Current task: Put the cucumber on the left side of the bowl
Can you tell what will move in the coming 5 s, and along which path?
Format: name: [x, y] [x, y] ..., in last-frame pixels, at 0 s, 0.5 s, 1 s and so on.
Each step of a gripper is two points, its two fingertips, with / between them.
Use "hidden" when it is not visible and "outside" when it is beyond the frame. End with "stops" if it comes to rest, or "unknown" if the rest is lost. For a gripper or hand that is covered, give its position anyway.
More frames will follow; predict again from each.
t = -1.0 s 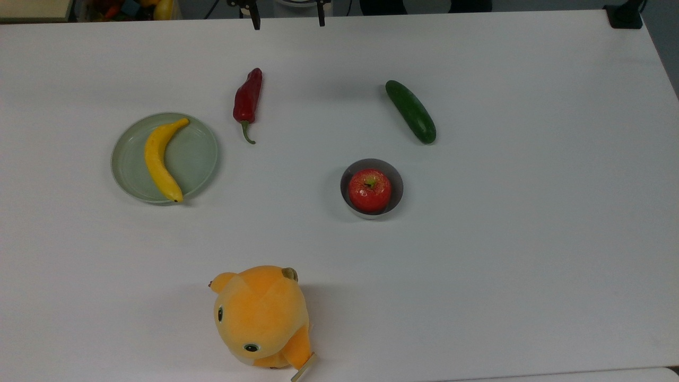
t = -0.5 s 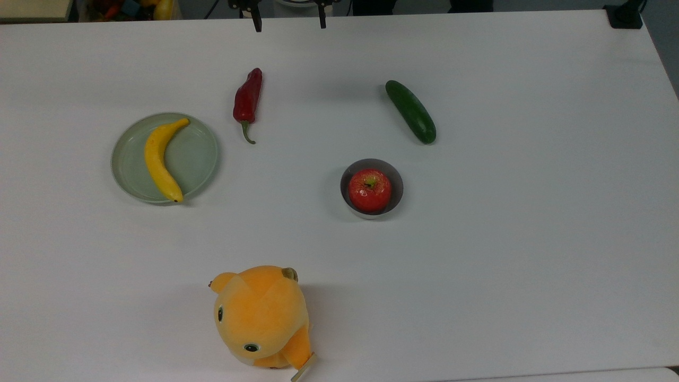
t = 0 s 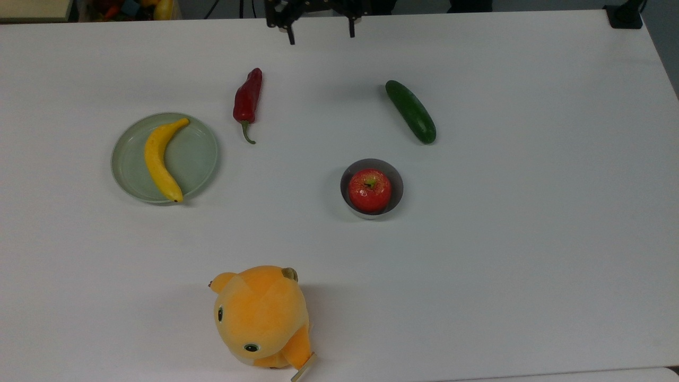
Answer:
green cucumber: [411, 111] [411, 111] [411, 111] [411, 111] [411, 113] [416, 119] [426, 137] [426, 168] [423, 178] [419, 185] [420, 185]
gripper: [294, 39]/[348, 32] [336, 54]/[383, 43] [366, 76]/[408, 63] [388, 89]/[427, 75] [387, 109]/[419, 99] [397, 112]/[417, 107] [413, 134]/[436, 129] [414, 168]/[437, 164] [410, 171]/[434, 167] [400, 168]/[445, 164] [402, 158]/[451, 154]

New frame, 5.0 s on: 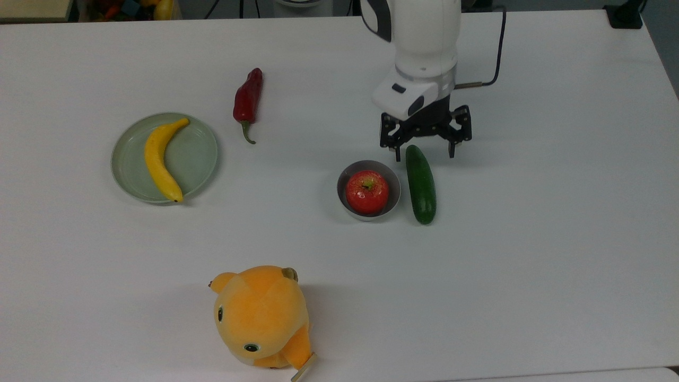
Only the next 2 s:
gripper: [402, 157]/[451, 153] [386, 90]/[441, 89] outside/[371, 7] outside [242, 2]/[303, 7]

